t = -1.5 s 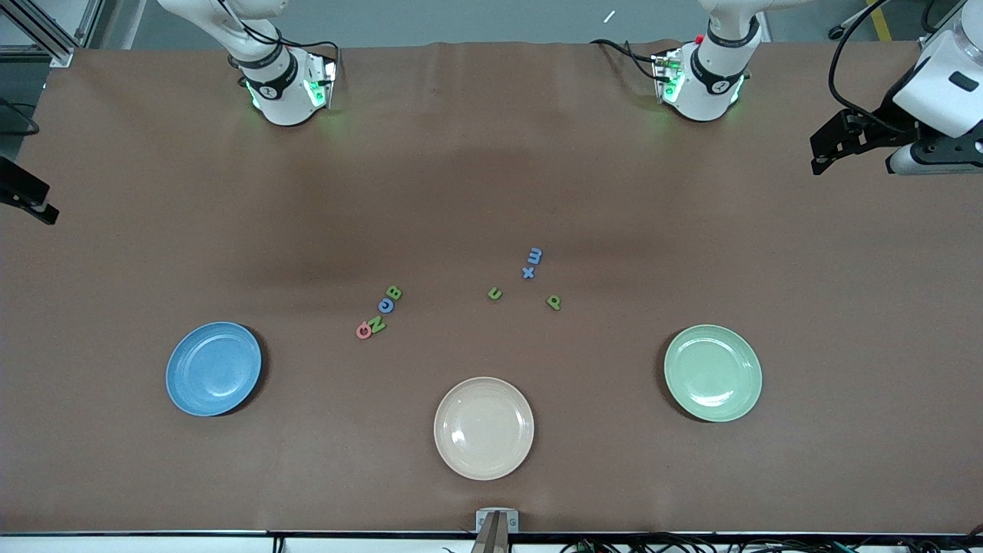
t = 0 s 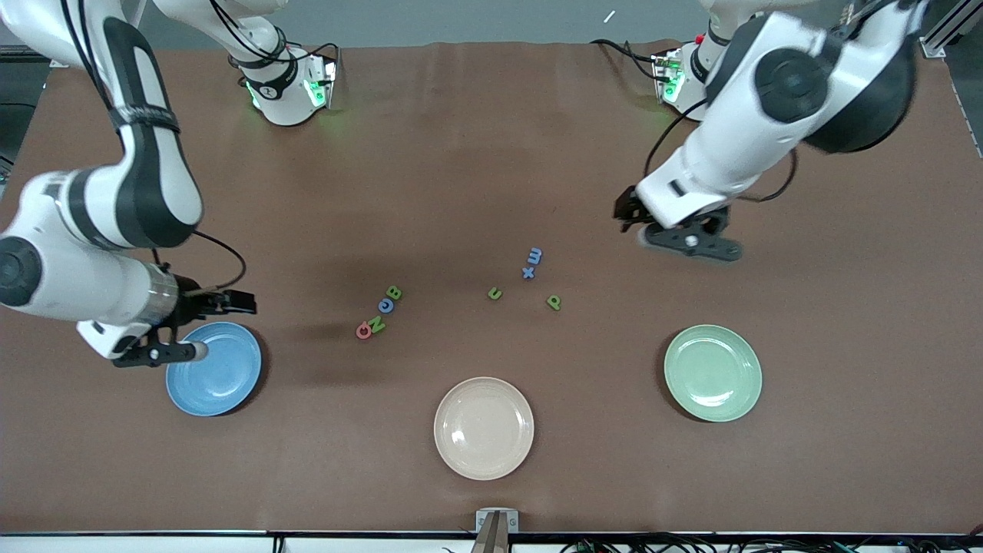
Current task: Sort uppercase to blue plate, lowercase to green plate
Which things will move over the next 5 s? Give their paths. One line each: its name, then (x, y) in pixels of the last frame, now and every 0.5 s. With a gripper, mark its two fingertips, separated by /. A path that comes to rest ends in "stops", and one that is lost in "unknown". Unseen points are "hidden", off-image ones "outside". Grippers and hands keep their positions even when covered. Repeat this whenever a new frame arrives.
blue letter m: (534, 257) hidden hidden hidden hidden hidden hidden hidden hidden hidden (717, 366)
robot's left gripper: (622, 230)/(675, 242) (556, 254)/(595, 264) (535, 261)/(568, 267) (524, 259)/(551, 265) (525, 255)/(547, 260) (534, 260)/(545, 262) (600, 287)/(612, 287) (671, 328)/(684, 326) (712, 359)/(726, 357) (695, 365)/(733, 360) (614, 346)/(654, 334)
robot's right gripper: (208, 314)/(255, 309) (308, 326)/(349, 338) (367, 324)/(402, 342) (370, 302)/(404, 319) (376, 286)/(404, 299) (383, 288)/(406, 298) (389, 287)/(406, 295) (391, 289)/(404, 294) (333, 317)/(347, 321) (234, 339)/(249, 338) (195, 355)/(212, 352)

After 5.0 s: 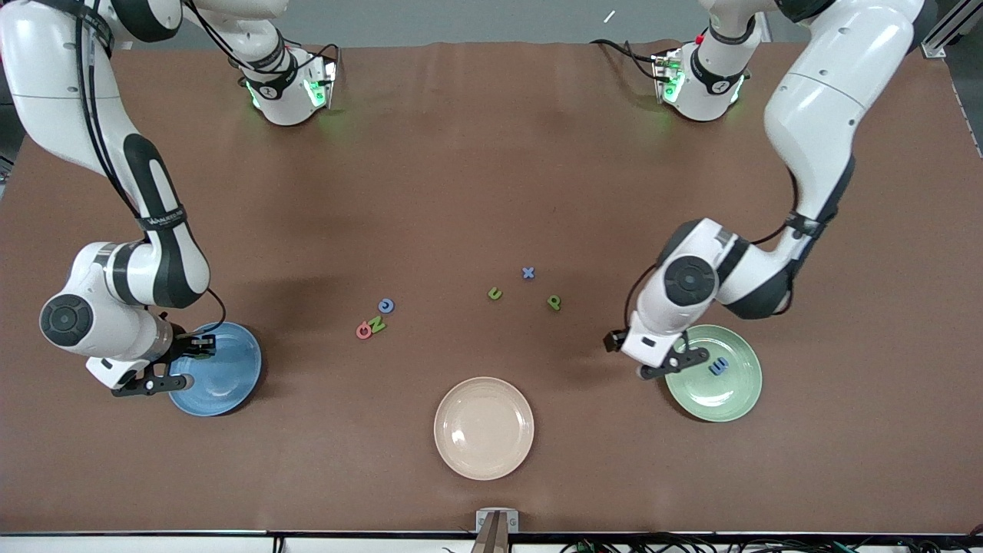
blue letter G: (386, 306) (386, 306) (386, 306) (386, 306) hidden hidden hidden hidden (238, 359) hidden (246, 361)
green letter p: (553, 303) hidden hidden hidden hidden hidden hidden hidden hidden hidden (727, 364)
robot's left gripper: (614, 346)/(653, 333) (555, 319)/(585, 295) (542, 306)/(568, 284) (547, 306)/(567, 289) (551, 303)/(559, 296) (590, 320)/(600, 314) (689, 343)/(700, 337) (718, 353)/(729, 348) (723, 364)/(734, 358) (692, 368)/(728, 351) (624, 339)/(660, 319)
robot's right gripper: (194, 355)/(212, 352) (208, 363)/(242, 359) (304, 329)/(335, 336) (362, 305)/(391, 317) (372, 297)/(399, 309) (381, 301)/(393, 307) (358, 312)/(371, 317) (256, 346)/(271, 347) (216, 357)/(233, 356) (218, 361)/(250, 360) (306, 331)/(335, 343)

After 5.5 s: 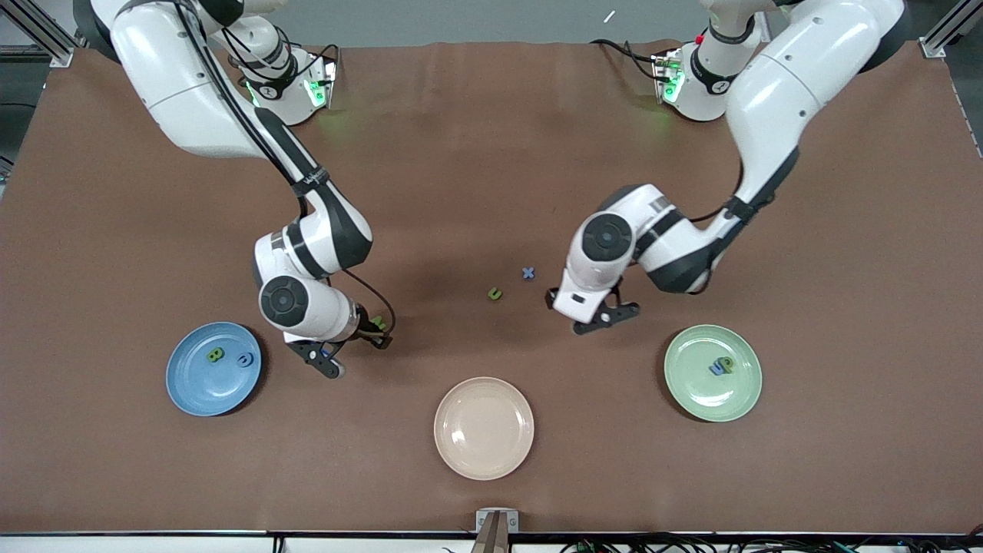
green letter N: (376, 324) hidden hidden hidden hidden (223, 364) (225, 373) (221, 381) stops
blue letter x: (528, 273) hidden hidden hidden hidden hidden hidden hidden hidden hidden (713, 378)
robot's left gripper: (560, 303)/(597, 291) (517, 272)/(547, 267) (508, 269)/(534, 267) (510, 270)/(535, 270) (519, 270)/(529, 269) (534, 290)/(544, 289) (590, 335)/(602, 335) (659, 363)/(671, 362) (704, 370)/(715, 368) (686, 371)/(723, 365) (583, 342)/(625, 335)
robot's right gripper: (361, 319)/(386, 336) (370, 312)/(393, 329) (375, 314)/(389, 325) (376, 318)/(387, 325) (334, 329)/(347, 335) (213, 353)/(228, 355) (203, 360)/(233, 362) (265, 347)/(302, 357) (324, 340)/(359, 350) (337, 334)/(370, 343) (348, 330)/(372, 335)

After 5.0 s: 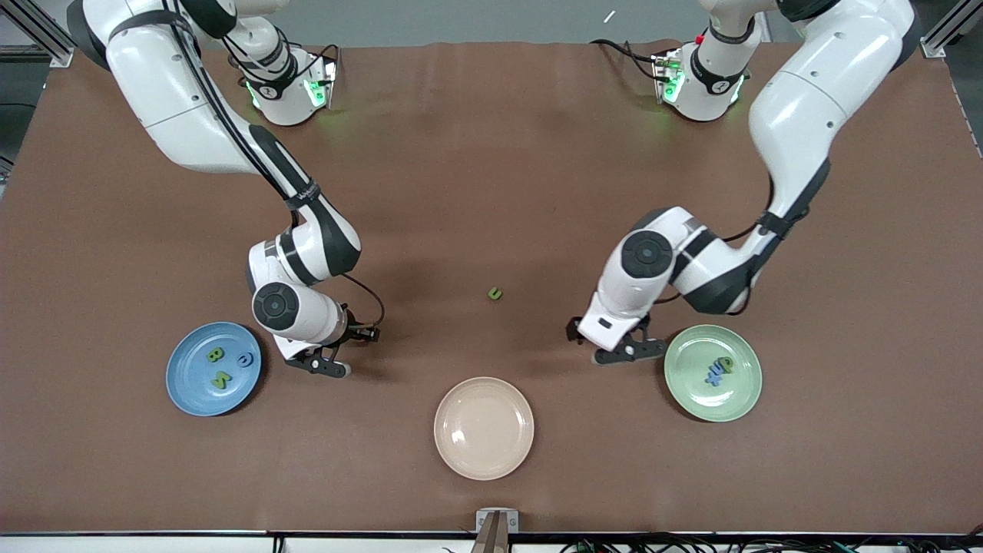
robot's left gripper: (582, 341)/(624, 334) (522, 308)/(560, 295) (489, 301)/(518, 281) (490, 303)/(514, 285) (490, 302)/(510, 286) (486, 297)/(504, 283) (487, 297)/(503, 285) (494, 299)/(503, 292) (532, 313)/(541, 306) (632, 348)/(642, 340) (704, 363)/(715, 356)
robot's right gripper: (348, 330)/(372, 335) (352, 331)/(368, 334) (323, 349)/(338, 351) (244, 374)/(261, 372) (193, 376)/(210, 371) (172, 382)/(196, 376) (158, 391)/(198, 381) (112, 361)/(166, 351) (74, 297)/(134, 289) (80, 255)/(142, 250) (65, 226)/(125, 224)

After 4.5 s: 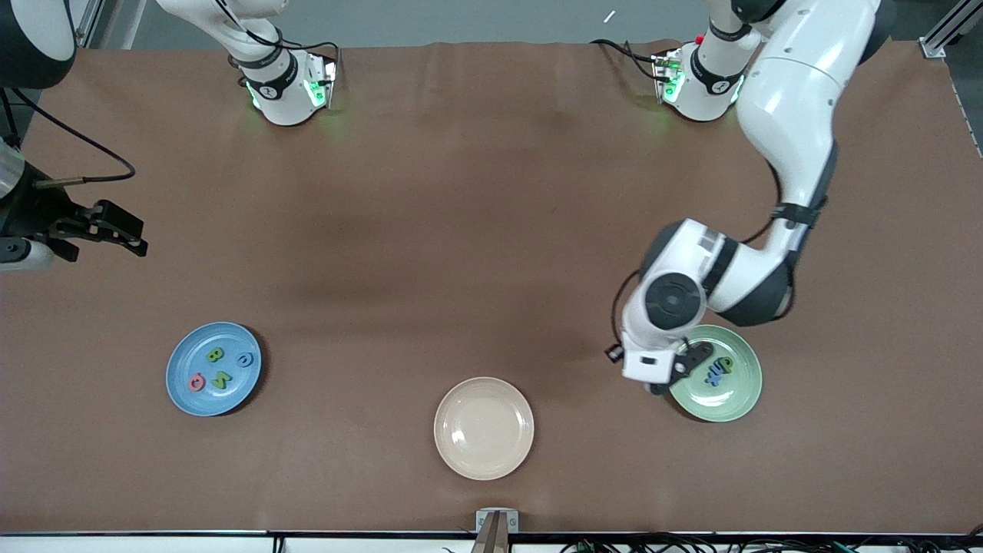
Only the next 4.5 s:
robot's left gripper: (626, 346)/(636, 338) (703, 363)/(713, 355) (714, 368)/(724, 361) (707, 369)/(721, 362) (715, 381)/(755, 367) (765, 363)/(817, 351) (812, 304)/(874, 294) (836, 230)/(901, 228) (805, 184)/(870, 184) (809, 169)/(875, 169)
robot's right gripper: (81, 257)/(144, 251) (65, 227)/(125, 225) (63, 216)/(122, 215) (51, 211)/(112, 211) (25, 210)/(88, 211) (27, 216)/(91, 217) (33, 214)/(96, 215) stops

